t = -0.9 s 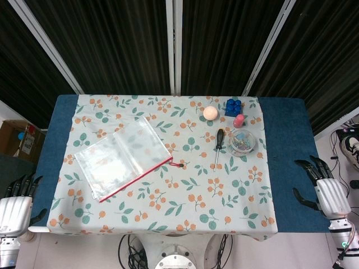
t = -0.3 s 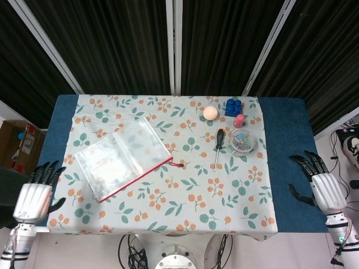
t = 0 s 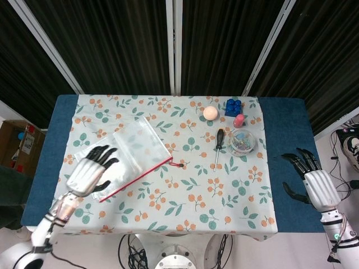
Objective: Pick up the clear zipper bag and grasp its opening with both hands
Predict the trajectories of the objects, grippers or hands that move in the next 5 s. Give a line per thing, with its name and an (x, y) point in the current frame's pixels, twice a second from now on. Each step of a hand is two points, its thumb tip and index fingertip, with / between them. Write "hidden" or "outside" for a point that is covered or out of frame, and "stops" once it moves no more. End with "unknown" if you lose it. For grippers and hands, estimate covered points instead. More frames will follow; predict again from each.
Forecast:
clear zipper bag with red zipper: (122, 158) (122, 158) (122, 158) (122, 158) (122, 158) (119, 157) (116, 164) (117, 169) (117, 169) (118, 169) (122, 166)
left robot hand: (110, 182)/(118, 161) (153, 169)/(163, 153) (172, 168)/(181, 153) (174, 167)/(181, 154) (174, 162)/(179, 152) (162, 161)/(165, 153) (145, 172)/(146, 165) (141, 178)/(140, 171) (139, 178)/(138, 171) (136, 178)/(134, 171) (130, 181)/(129, 175)
right robot hand: (283, 182)/(282, 155) (285, 181)/(283, 154) (285, 180)/(283, 153) (286, 180)/(285, 153) (285, 179)/(284, 152) (268, 175)/(263, 148) (216, 172)/(201, 153) (169, 173)/(153, 161) (148, 174)/(137, 164) (140, 168)/(135, 165) (142, 161)/(139, 159)

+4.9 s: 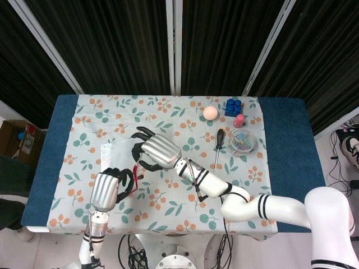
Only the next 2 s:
clear zipper bag with red zipper: (120, 167) (127, 163) (137, 160) (148, 164) (164, 167)
left robot hand: (133, 180)/(131, 174) (121, 183)/(120, 178) (106, 181)/(105, 176) (106, 186)/(103, 163) (80, 180)/(75, 152)
right robot hand: (140, 162)/(136, 160) (153, 155)/(150, 154) (166, 152)/(162, 150) (177, 165)/(174, 164) (214, 175)/(202, 151)

